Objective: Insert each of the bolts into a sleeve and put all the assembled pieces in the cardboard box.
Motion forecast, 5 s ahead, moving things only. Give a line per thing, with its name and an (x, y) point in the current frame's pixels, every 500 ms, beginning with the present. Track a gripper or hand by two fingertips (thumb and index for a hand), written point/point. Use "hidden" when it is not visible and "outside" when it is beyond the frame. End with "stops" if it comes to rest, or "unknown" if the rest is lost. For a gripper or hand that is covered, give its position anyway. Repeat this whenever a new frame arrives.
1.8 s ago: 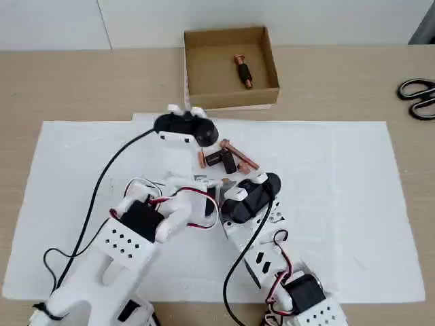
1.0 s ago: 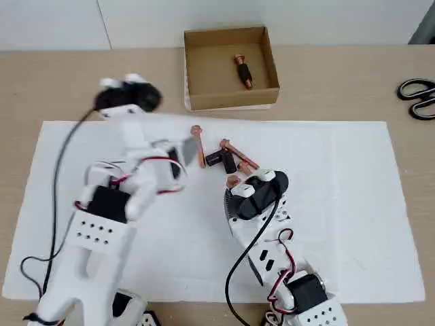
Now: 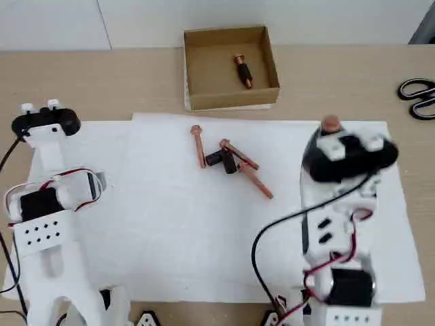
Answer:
copper bolt: (330, 137) hidden hidden hidden hidden (257, 75) stops
left gripper: (94, 182)/(105, 179) (98, 188)/(108, 186) (101, 195)/(111, 193) (103, 198)/(113, 197) (100, 191)/(110, 189) (87, 181)/(98, 179) (97, 185)/(109, 183) (109, 179)/(120, 177) (118, 185)/(128, 184) (121, 187)/(131, 187) (121, 187)/(131, 187)
right gripper: (318, 132)/(339, 129) (291, 109)/(309, 106) (264, 86)/(279, 84) (247, 74)/(262, 71) (251, 53)/(277, 48) (259, 31)/(301, 20) (348, 25)/(392, 25) (370, 64)/(432, 62) (370, 52)/(424, 53) (388, 68)/(428, 74) (401, 107)/(434, 115)

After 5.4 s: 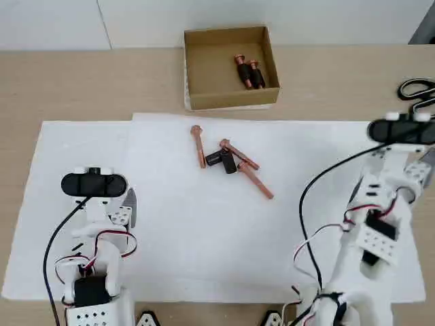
black sleeve: hidden hidden hidden hidden hidden hidden (188, 219) hidden (217, 186) stops
right gripper: (394, 145)/(433, 149) (379, 173)/(416, 178) (364, 202)/(399, 206) (354, 216)/(387, 225) stops
human hand: outside outside outside outside (215, 324)/(195, 322) outside (188, 215)/(173, 221) (189, 193)/(172, 178) outside outside outside

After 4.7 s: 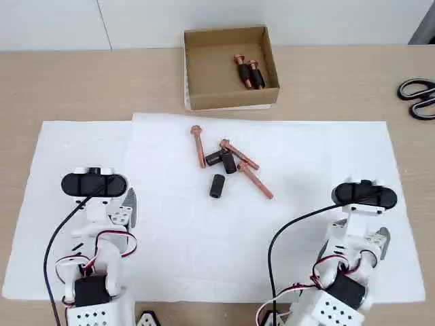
left gripper: (121, 187)/(131, 187) (121, 187)/(131, 187) (121, 187)/(131, 187) (121, 187)/(131, 187) (122, 187)/(133, 187) (126, 188)/(137, 187) (105, 186)/(116, 185) (79, 194)/(90, 192) (67, 174)/(77, 169) (72, 179)/(82, 175) (76, 185)/(86, 182)
right gripper: (353, 219)/(386, 228) (351, 218)/(384, 226) (351, 218)/(384, 226) (349, 216)/(381, 224) (347, 215)/(380, 223) (370, 192)/(414, 198) (300, 190)/(330, 190) (270, 183)/(297, 182) (260, 185)/(287, 182) (239, 172)/(265, 168) (235, 172)/(261, 170)

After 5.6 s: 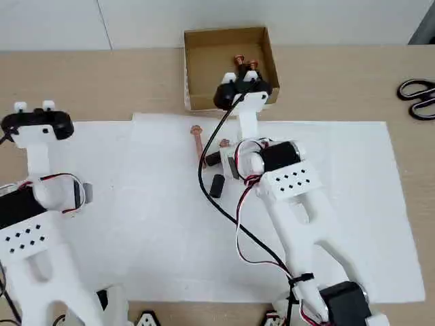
black sleeve: (217, 186) (217, 186) (217, 186) (217, 186) (217, 186) (218, 186) (218, 187) (220, 187) (250, 175) (294, 183) (292, 196)
left gripper: (81, 192)/(91, 190) (83, 195)/(93, 192) (86, 199)/(96, 197) stops
right gripper: (231, 173)/(256, 173) (223, 178)/(247, 179) (219, 185)/(241, 188) (209, 192)/(231, 194) (208, 192)/(229, 194) (210, 189)/(227, 190) (210, 188)/(225, 190) (211, 186)/(226, 187) (241, 173)/(258, 173) (285, 180)/(302, 181) (284, 193)/(300, 194)

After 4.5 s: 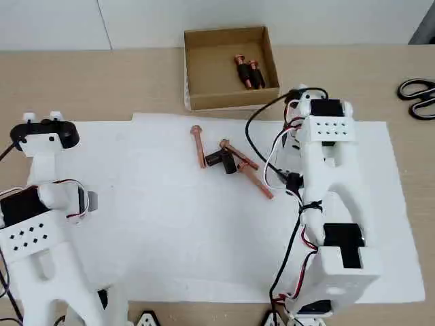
black sleeve: (294, 183) (292, 196) (292, 209) (292, 209) (291, 209) (291, 209) (291, 201) (289, 196) stops
right gripper: (285, 180)/(302, 181) (284, 193)/(300, 194) (284, 206)/(301, 206) (284, 208)/(302, 208) (284, 214)/(301, 213) (284, 216)/(300, 215) (283, 207)/(299, 206) (281, 201)/(298, 200) (282, 199)/(299, 199) stops

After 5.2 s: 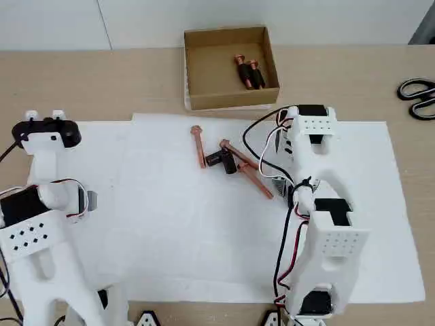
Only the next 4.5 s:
black sleeve: (292, 197) (293, 186) (306, 175) (316, 172) (315, 173) (309, 171) (306, 169) stops
copper bolt: (198, 146) (198, 146) (198, 146) (198, 146) (198, 146) (198, 146) (198, 146) (198, 146) (194, 139) (190, 128)
left gripper: (86, 200)/(97, 198) (86, 200)/(97, 198) (93, 193)/(103, 191) (123, 169)/(135, 168) (162, 145)/(176, 147) (189, 136)/(206, 139) (194, 136)/(213, 139) (194, 139)/(206, 142) (191, 132)/(200, 134) (186, 122)/(195, 124)
right gripper: (284, 198)/(300, 198) (284, 184)/(301, 185) (297, 170)/(315, 173) (307, 166)/(324, 169) (306, 167)/(324, 169) (301, 166)/(318, 167) (297, 164)/(315, 165) stops

